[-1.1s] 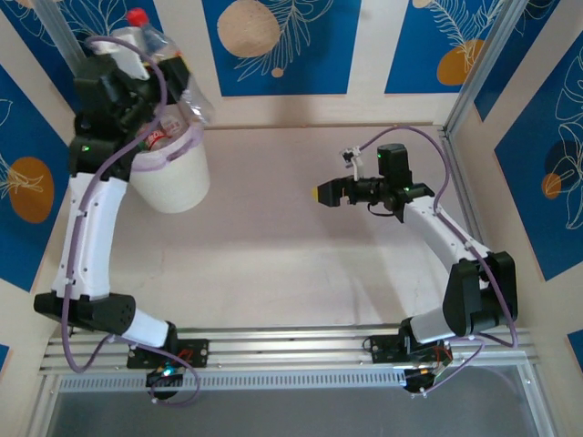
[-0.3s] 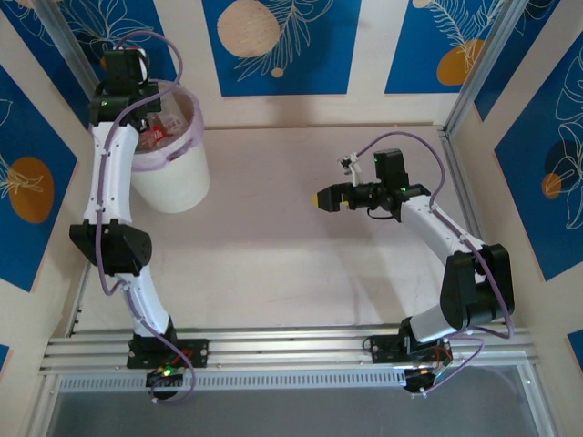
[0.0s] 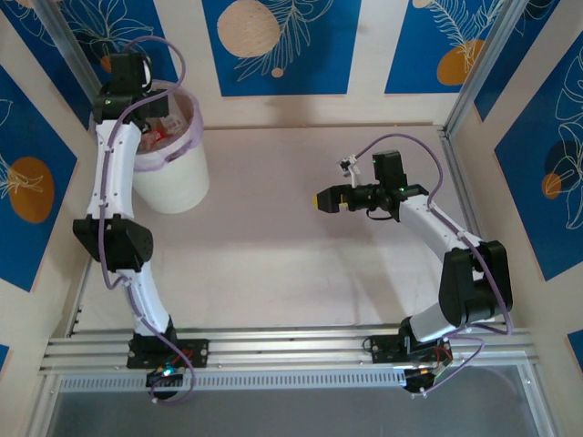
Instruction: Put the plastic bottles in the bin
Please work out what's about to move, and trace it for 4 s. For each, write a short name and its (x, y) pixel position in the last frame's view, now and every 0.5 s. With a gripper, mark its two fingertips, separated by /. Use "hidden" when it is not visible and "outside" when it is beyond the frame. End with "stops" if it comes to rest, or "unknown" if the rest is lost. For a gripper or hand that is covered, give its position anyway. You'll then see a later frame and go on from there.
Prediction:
robot's left gripper: (125, 101)/(155, 102) (125, 99)/(164, 98) (149, 107)/(190, 110) (194, 193)/(228, 204) (172, 205)/(205, 212) (173, 208)/(205, 211) (170, 209)/(202, 210) stops
robot's right gripper: (314, 202)/(330, 199) (314, 202)/(331, 199) (329, 190)/(353, 188) (373, 207)/(405, 211) (380, 220)/(411, 224) (377, 204)/(408, 206) stops

